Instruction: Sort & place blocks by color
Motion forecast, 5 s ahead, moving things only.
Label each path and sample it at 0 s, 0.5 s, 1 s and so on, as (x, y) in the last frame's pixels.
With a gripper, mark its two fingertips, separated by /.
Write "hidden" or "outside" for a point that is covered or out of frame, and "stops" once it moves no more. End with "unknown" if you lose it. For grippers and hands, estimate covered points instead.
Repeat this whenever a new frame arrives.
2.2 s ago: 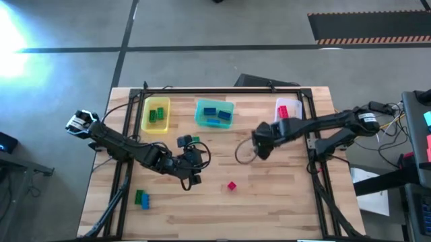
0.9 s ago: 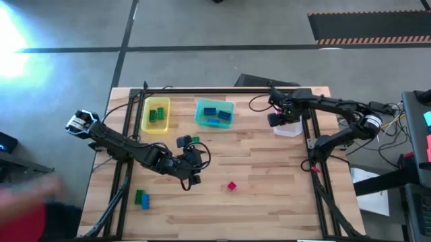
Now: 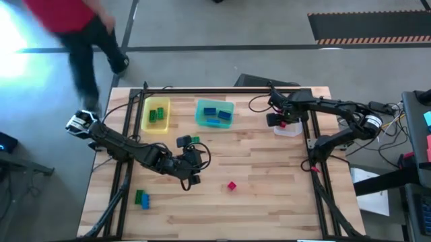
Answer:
green block: (193, 141) (193, 141) (193, 141) (193, 141) (193, 141) (193, 141) (193, 141) (194, 141) (196, 141) (187, 125) hidden
robot's left gripper: (205, 153)/(207, 161) (203, 152)/(205, 160) (199, 153)/(201, 160) (193, 145)/(193, 152) (193, 134)/(194, 141) (193, 136)/(194, 142) (193, 134)/(194, 143) (193, 137)/(194, 145) (196, 139)/(197, 143) (171, 110)/(175, 113) (155, 109)/(160, 110)
robot's right gripper: (278, 122)/(286, 121) (274, 116)/(281, 114) (267, 120)/(273, 115) (257, 129)/(262, 122) (253, 134)/(257, 127) stops

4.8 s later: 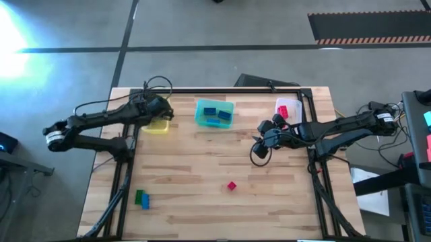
robot's left gripper: (155, 105)/(160, 106) (153, 112)/(158, 113) (150, 112)/(157, 113) (152, 112)/(161, 113) (157, 108)/(166, 110) (182, 119)/(190, 125) (203, 142)/(207, 151) (206, 144)/(211, 153) stops
robot's right gripper: (253, 137)/(257, 129) (253, 137)/(257, 129) (253, 137)/(257, 129) (253, 137)/(257, 129) (251, 144)/(255, 136) (253, 160)/(256, 152) (257, 174)/(258, 165) (250, 183)/(250, 174) (242, 188)/(241, 178) (239, 191)/(237, 181) (238, 197)/(235, 188)

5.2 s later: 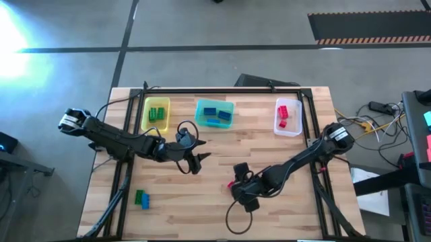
small red block: (232, 186) (232, 186) (232, 186) (231, 185) (231, 184) hidden hidden hidden hidden (291, 131) (291, 131)
robot's left gripper: (206, 143)/(210, 153) (206, 143)/(210, 153) (206, 143)/(210, 153) (206, 143)/(210, 153) (205, 144)/(209, 153) (205, 144)/(209, 153) (206, 143)/(210, 153) (207, 142)/(211, 152) (206, 142)/(210, 152) (206, 153)/(211, 161) (160, 173)/(169, 179)
robot's right gripper: (237, 195)/(234, 185) (234, 195)/(230, 180) (231, 194)/(227, 180) (230, 193)/(227, 180) (227, 192)/(225, 183) (223, 184)/(222, 178) (257, 128)/(261, 123) (278, 116)/(286, 114) (262, 123)/(270, 120) (240, 150)/(243, 142) (239, 151)/(242, 144)

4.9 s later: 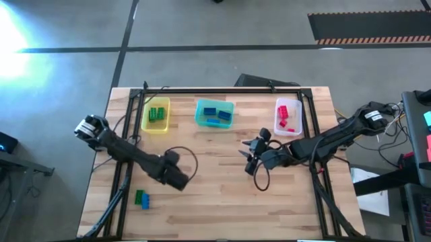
blue block: (145, 201) (145, 201) hidden hidden hidden hidden (178, 184) (203, 174) (210, 175) (210, 172) (210, 169)
robot's left gripper: (168, 169)/(177, 174) (144, 190)/(153, 196) (140, 204)/(150, 207) (141, 204)/(151, 207) (144, 205)/(151, 207) (149, 206)/(153, 207) (170, 192)/(173, 194) (200, 173)/(202, 176) (207, 174)/(209, 179) (206, 169)/(208, 173) (206, 168)/(208, 172)
robot's right gripper: (239, 150)/(242, 143) (238, 152)/(241, 145) (238, 152)/(241, 145) (237, 152)/(240, 145) (237, 152)/(239, 145) (237, 152)/(239, 145) (236, 156)/(237, 148) (226, 177)/(224, 168) (216, 176)/(213, 161) (216, 174)/(214, 160) (214, 176)/(211, 162)

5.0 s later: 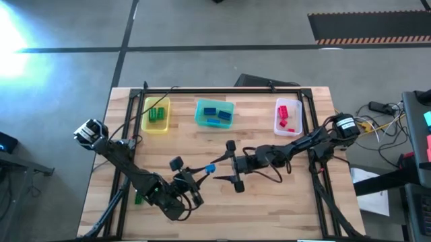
blue block: (210, 169) (210, 168) (212, 160) (217, 142) (222, 114) stops
robot's left gripper: (206, 168)/(208, 172) (207, 166)/(210, 169) (207, 165)/(210, 169) (205, 160)/(211, 169) (205, 157)/(212, 167) (205, 157)/(212, 167) (205, 157)/(212, 167) (192, 165)/(199, 171) (146, 193)/(156, 196) (143, 196)/(151, 199) (140, 196)/(145, 197)
robot's right gripper: (214, 176)/(211, 162) (212, 173)/(211, 162) (211, 168)/(210, 163) (210, 155)/(210, 151) (218, 110)/(220, 107) (220, 109)/(223, 105) (220, 111)/(223, 106) (228, 122)/(230, 117) (230, 132)/(231, 129) stops

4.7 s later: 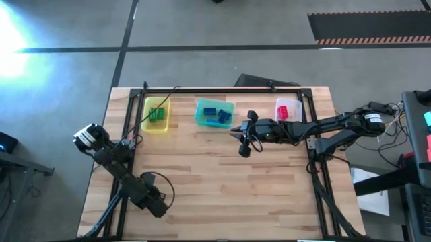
robot's left gripper: (139, 196)/(145, 198) (141, 195)/(146, 196) (156, 194)/(161, 195) (155, 196)/(165, 198) (151, 188)/(163, 191) (156, 189)/(162, 190) (166, 182)/(171, 184) (175, 166)/(180, 168) (157, 125)/(163, 127) (149, 116)/(154, 117) (150, 112)/(157, 114)
robot's right gripper: (230, 133)/(230, 130) (230, 133)/(230, 130) (230, 133)/(230, 130) (230, 133)/(230, 130) (229, 134)/(230, 131) (228, 137)/(229, 135) (226, 143)/(227, 140) stops

